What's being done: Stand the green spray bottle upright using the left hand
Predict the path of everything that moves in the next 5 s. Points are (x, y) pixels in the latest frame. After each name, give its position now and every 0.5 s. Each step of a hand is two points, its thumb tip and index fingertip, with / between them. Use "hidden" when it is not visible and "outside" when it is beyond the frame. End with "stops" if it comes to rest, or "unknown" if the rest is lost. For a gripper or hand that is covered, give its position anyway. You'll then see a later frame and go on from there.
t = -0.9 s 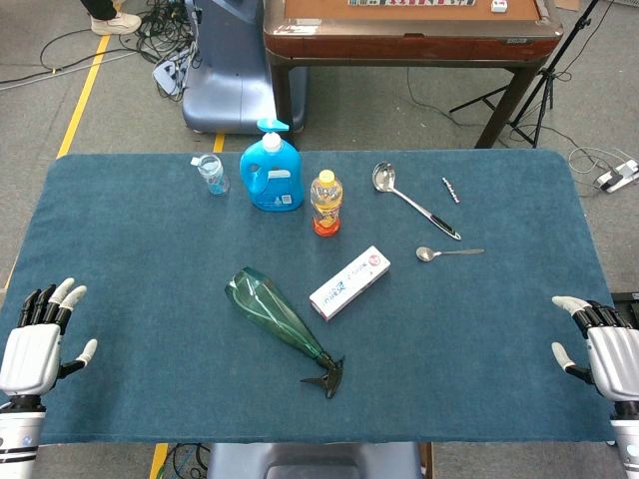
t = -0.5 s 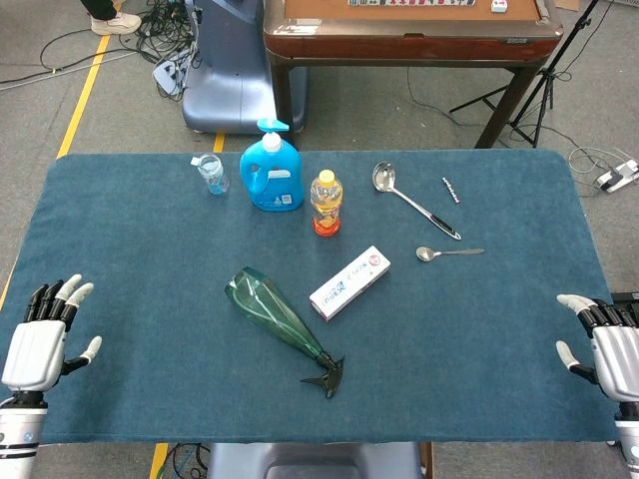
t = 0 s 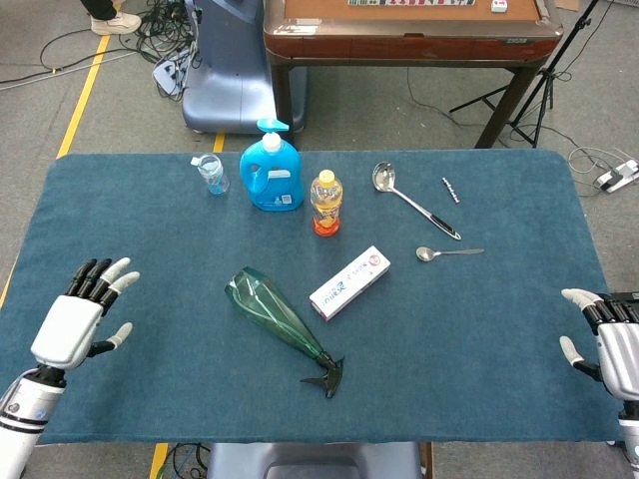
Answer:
green spray bottle: (282, 322) (282, 322) (282, 322) (282, 322) (282, 322) (281, 321) (275, 311) (263, 283) (235, 256) (215, 247) (206, 250)
left robot hand: (130, 325)/(138, 274) (196, 323)/(225, 283) (240, 335)/(277, 303) (268, 340)/(307, 314) (277, 339)/(310, 320) (283, 340)/(311, 322) (280, 329)/(302, 306) (265, 302)/(277, 267) (236, 272)/(235, 232) (218, 261)/(211, 222) (208, 264)/(197, 226)

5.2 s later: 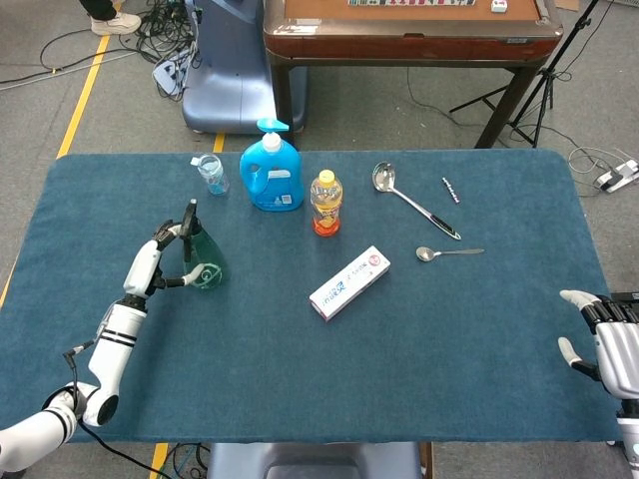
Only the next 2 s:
green spray bottle: (202, 251) (195, 252) (189, 250) stops
left robot hand: (202, 266)/(190, 228) (199, 269)/(185, 222) (198, 270)/(182, 214) (172, 277)/(155, 220) (119, 292)/(103, 244)

